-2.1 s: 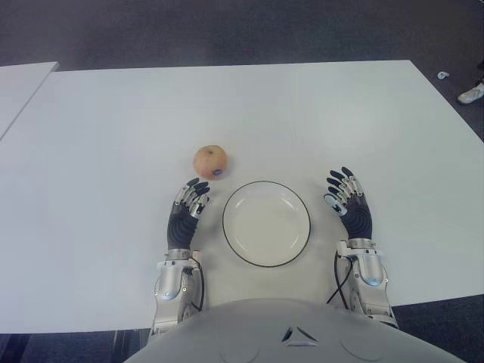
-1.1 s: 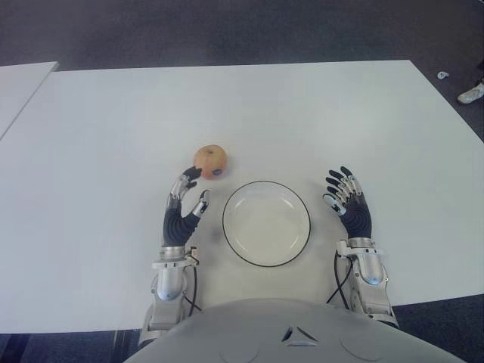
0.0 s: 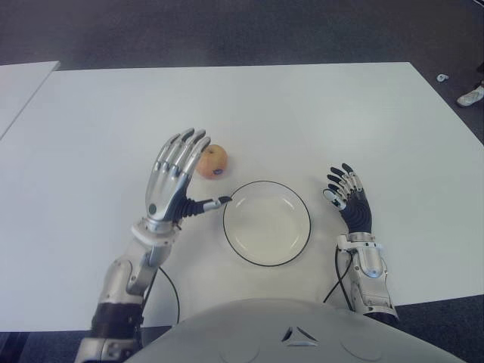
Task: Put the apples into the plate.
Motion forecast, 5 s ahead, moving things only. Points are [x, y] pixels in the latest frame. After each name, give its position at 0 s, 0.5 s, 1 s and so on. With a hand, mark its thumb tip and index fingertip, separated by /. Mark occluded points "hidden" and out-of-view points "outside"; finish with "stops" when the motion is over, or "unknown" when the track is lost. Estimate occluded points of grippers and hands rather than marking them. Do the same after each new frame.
left robot hand: [231, 199]/[209, 138] [228, 184]/[213, 127] [225, 170]/[217, 119] [227, 164]/[223, 120] [227, 163]/[223, 123] [227, 163]/[225, 125] [228, 167]/[228, 129] [232, 174]/[233, 137] [236, 177]/[235, 139] [239, 180]/[237, 142] [242, 179]/[238, 141]
right robot hand: [324, 191]/[343, 164] [325, 190]/[343, 162] [325, 189]/[344, 161] [325, 190]/[345, 160] [325, 190]/[345, 160] [325, 190]/[345, 160] [325, 189]/[345, 160] [325, 190]/[343, 160] [326, 191]/[343, 162] [326, 193]/[343, 163] [336, 199]/[352, 169]

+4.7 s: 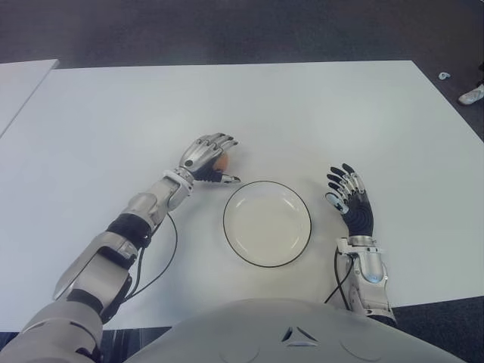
red-yellow apple: [213, 161] [213, 161] [215, 160] [217, 159] [217, 159] [217, 159] [216, 158] [214, 157] [213, 157] [213, 156] [214, 148]
left robot hand: [240, 181]/[237, 143] [243, 177]/[238, 140] [246, 174]/[240, 137] [249, 172]/[242, 137] [249, 173]/[241, 138] [247, 173]/[239, 141] [244, 172]/[236, 145] [240, 172]/[233, 148] stops
right robot hand: [327, 194]/[343, 164] [342, 202]/[358, 173] [356, 211]/[371, 181] [366, 218]/[382, 188] [372, 222]/[388, 192] [374, 224]/[389, 195] [375, 225]/[389, 196] [375, 225]/[388, 196] [373, 224]/[384, 195] [370, 220]/[382, 191] [363, 212]/[378, 184]

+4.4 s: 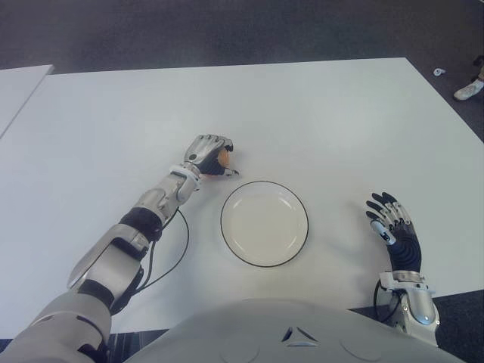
red-yellow apple: [213, 158] [213, 150] [216, 145] [227, 156] [242, 171] [255, 190] [259, 200] [261, 205] [262, 203] [265, 208] [267, 216]
left robot hand: [239, 174]/[231, 150] [239, 170]/[235, 142] [241, 170]/[241, 137] [249, 186]/[255, 150] [261, 206]/[272, 168] [272, 225]/[286, 189] [275, 234]/[288, 201] [277, 238]/[290, 207] [279, 234]/[291, 203] [283, 239]/[297, 205] [291, 246]/[308, 205]
right robot hand: [371, 222]/[383, 193] [364, 214]/[378, 185] [358, 206]/[375, 179] [355, 203]/[372, 175] [351, 199]/[369, 172] [345, 199]/[364, 171] [340, 199]/[360, 171] stops

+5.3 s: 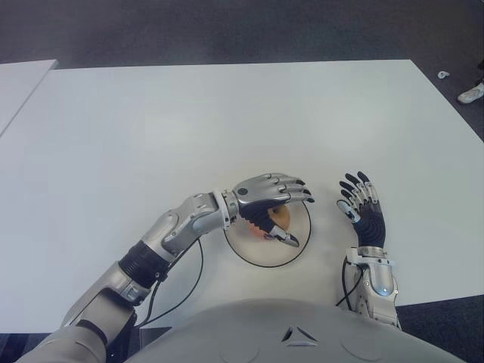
left robot hand: [299, 245]/[314, 201] [296, 240]/[314, 191] [276, 176]/[286, 123] [256, 169]/[258, 130] [237, 163]/[230, 138] [221, 160]/[208, 149] [207, 171]/[192, 157] [204, 177]/[187, 163] [204, 182]/[189, 169] [204, 187]/[190, 175] [205, 189]/[191, 177]

